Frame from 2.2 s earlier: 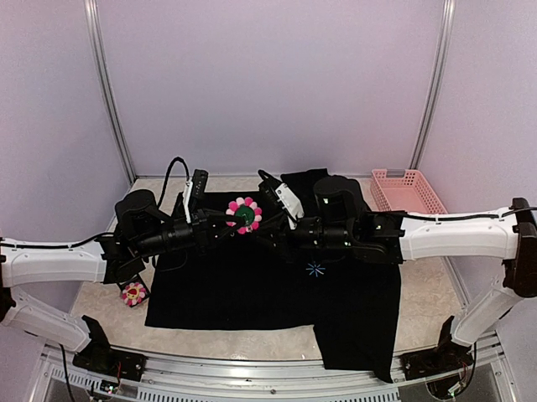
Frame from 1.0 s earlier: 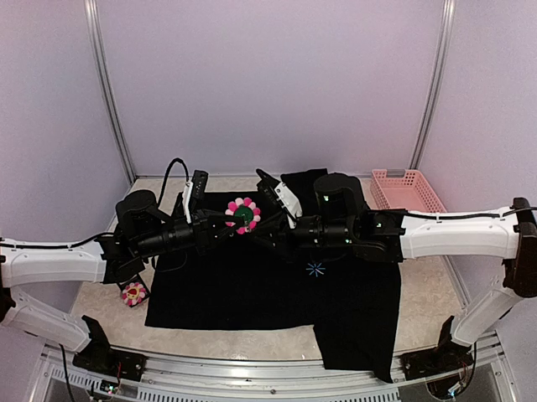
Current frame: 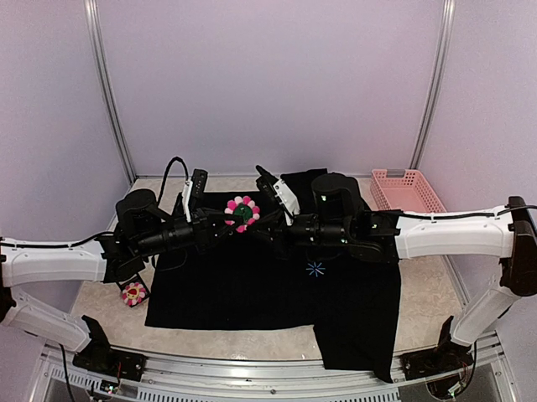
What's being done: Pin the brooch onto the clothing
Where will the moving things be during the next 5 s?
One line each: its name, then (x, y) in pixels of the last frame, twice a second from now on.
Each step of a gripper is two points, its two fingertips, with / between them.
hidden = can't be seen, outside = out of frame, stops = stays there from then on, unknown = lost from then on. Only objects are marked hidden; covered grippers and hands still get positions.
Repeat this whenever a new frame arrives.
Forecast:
pink flower brooch with green back: (242, 214) (239, 212) (241, 213) (244, 215) (243, 218) (244, 218) (244, 218) (252, 236) (262, 245) (263, 248) (263, 249)
robot's left gripper: (240, 218)/(242, 219) (243, 223)/(247, 226) (242, 222)/(247, 227) (242, 222)/(245, 225) (242, 221)/(243, 222) (245, 223)/(246, 224) (245, 222)/(246, 223) (250, 237)/(250, 238) (262, 249)/(262, 251) stops
robot's right gripper: (249, 228)/(249, 228) (247, 227)/(247, 227) (250, 230)/(250, 229) (253, 231)/(253, 231) (250, 237)/(250, 236) (252, 233)/(252, 233) (251, 234)/(251, 233) (281, 230)/(289, 211) (275, 254)/(271, 231) (265, 255)/(262, 240) (262, 250)/(262, 244)

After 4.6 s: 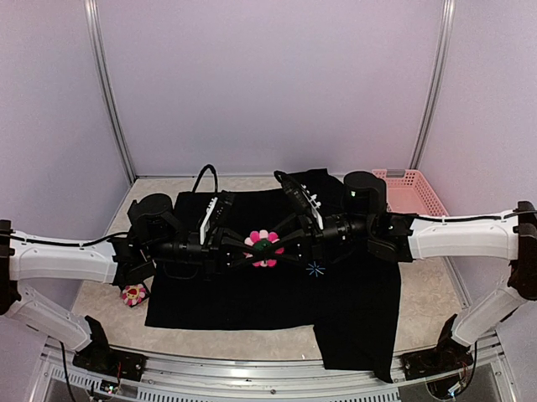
pink flower brooch with green back: (263, 249) (263, 249) (263, 249) (263, 249) (261, 240) (257, 230) stops
robot's left gripper: (263, 252)/(263, 254) (263, 252)/(263, 254) (263, 252)/(263, 255) (262, 252)/(263, 255) (263, 246)/(264, 254) (258, 229)/(262, 237) (257, 231)/(259, 234) (257, 232)/(258, 235) stops
robot's right gripper: (264, 253)/(262, 241) (263, 250)/(262, 245) (262, 249)/(262, 244) (260, 249)/(260, 243) (263, 241)/(262, 238) (257, 226)/(257, 224) (255, 227)/(256, 225) (261, 244)/(259, 232) (264, 234)/(262, 224) (263, 232)/(262, 223) (259, 231)/(258, 227)

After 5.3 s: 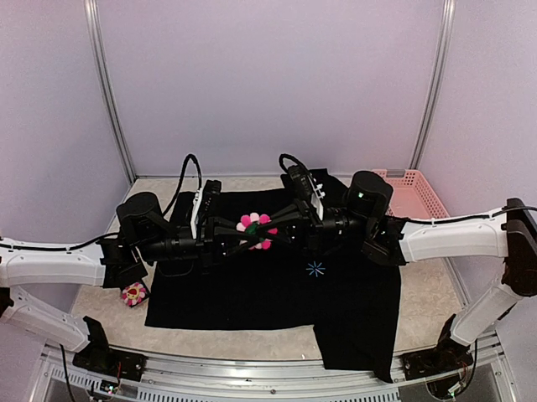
robot's left gripper: (257, 235)/(258, 238) (247, 227)/(249, 233) (252, 232)/(253, 239) (251, 233)/(251, 234) (250, 233)/(250, 234) (250, 236)/(251, 238) (248, 237)/(249, 238) (249, 234)/(249, 236) (251, 236)/(252, 238) stops
robot's right gripper: (258, 229)/(257, 227) (259, 225)/(259, 223) (259, 227)/(258, 225) (254, 228)/(254, 227) (253, 228)/(253, 225) (246, 229)/(248, 222) (245, 245)/(247, 227) (260, 247)/(259, 224) (255, 235)/(254, 216) (250, 235)/(249, 229) (246, 233)/(245, 230)

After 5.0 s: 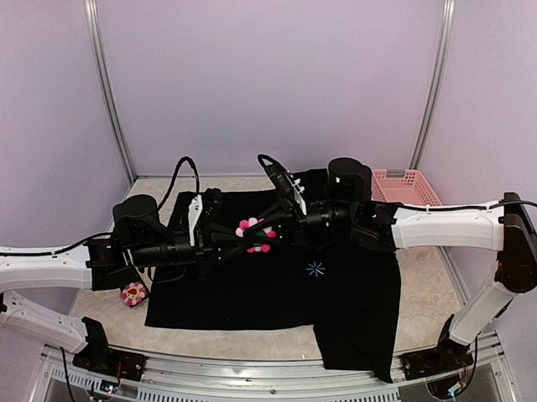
robot's right gripper: (246, 233)/(245, 230) (252, 249)/(246, 231) (253, 236)/(249, 220) (255, 242)/(251, 228) (254, 242)/(251, 233) (253, 237)/(252, 234) (251, 236)/(251, 233) (249, 240)/(249, 238) (246, 241)/(248, 238) (244, 245)/(248, 241) (237, 259)/(238, 247)

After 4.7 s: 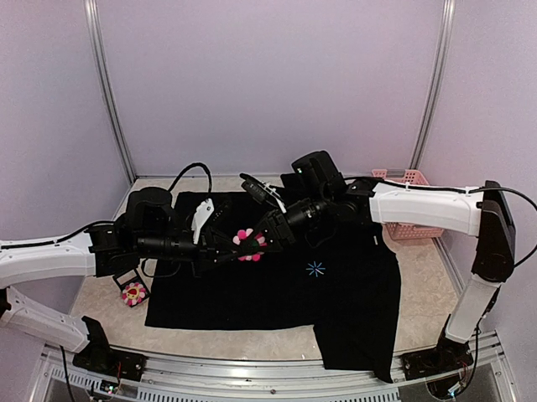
pink flower brooch with green back: (249, 245) (255, 234) (257, 233) (258, 232) (258, 231) (259, 233) (270, 240) (329, 268) (338, 271) (340, 267) (341, 263)
robot's left gripper: (245, 249)/(245, 250) (251, 239)/(251, 240) (252, 238)/(252, 240) (253, 237)/(253, 238) (253, 236)/(253, 238) (254, 237)/(254, 239) (254, 232)/(257, 239) (240, 261)/(248, 264) (284, 263)/(290, 272) (318, 278)/(321, 294) (319, 288)/(320, 290)
robot's right gripper: (242, 249)/(245, 243) (246, 256)/(246, 241) (263, 230)/(264, 218) (254, 236)/(254, 226) (253, 236)/(253, 229) (254, 228)/(254, 226) (262, 230)/(262, 229) (327, 263)/(328, 262) (338, 263)/(339, 262) (340, 255)/(341, 254) (341, 260)/(342, 259)

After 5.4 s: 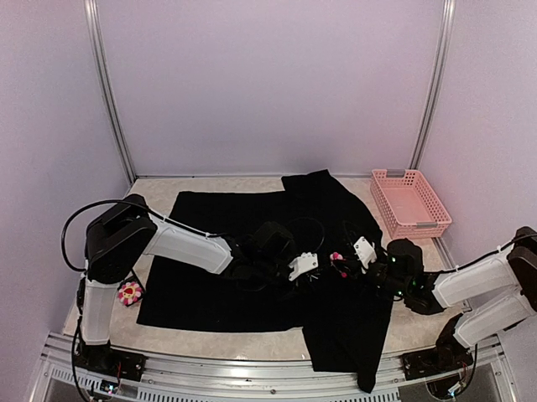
pink flower brooch with green back: (339, 265) (334, 265) (324, 274) (323, 277) (325, 270) (320, 272) (319, 269) (318, 268) (318, 268) (320, 267) (323, 272)
robot's left gripper: (314, 292)/(314, 293) (316, 284)/(316, 284) (315, 280)/(315, 280) (313, 280)/(314, 286) (309, 273)/(311, 283) (313, 284)/(313, 284) (315, 283)/(315, 283) (318, 284)/(318, 284) (304, 280)/(307, 289) (305, 276)/(308, 286) (309, 281)/(312, 292)
robot's right gripper: (337, 261)/(338, 260) (331, 264)/(332, 263) (324, 278)/(325, 276) (323, 281)/(324, 279) (326, 272)/(327, 270) (320, 277)/(321, 275) (317, 272)/(318, 270) (317, 264)/(318, 263) (317, 261)/(318, 259) (318, 265)/(319, 264) (320, 267)/(321, 266)

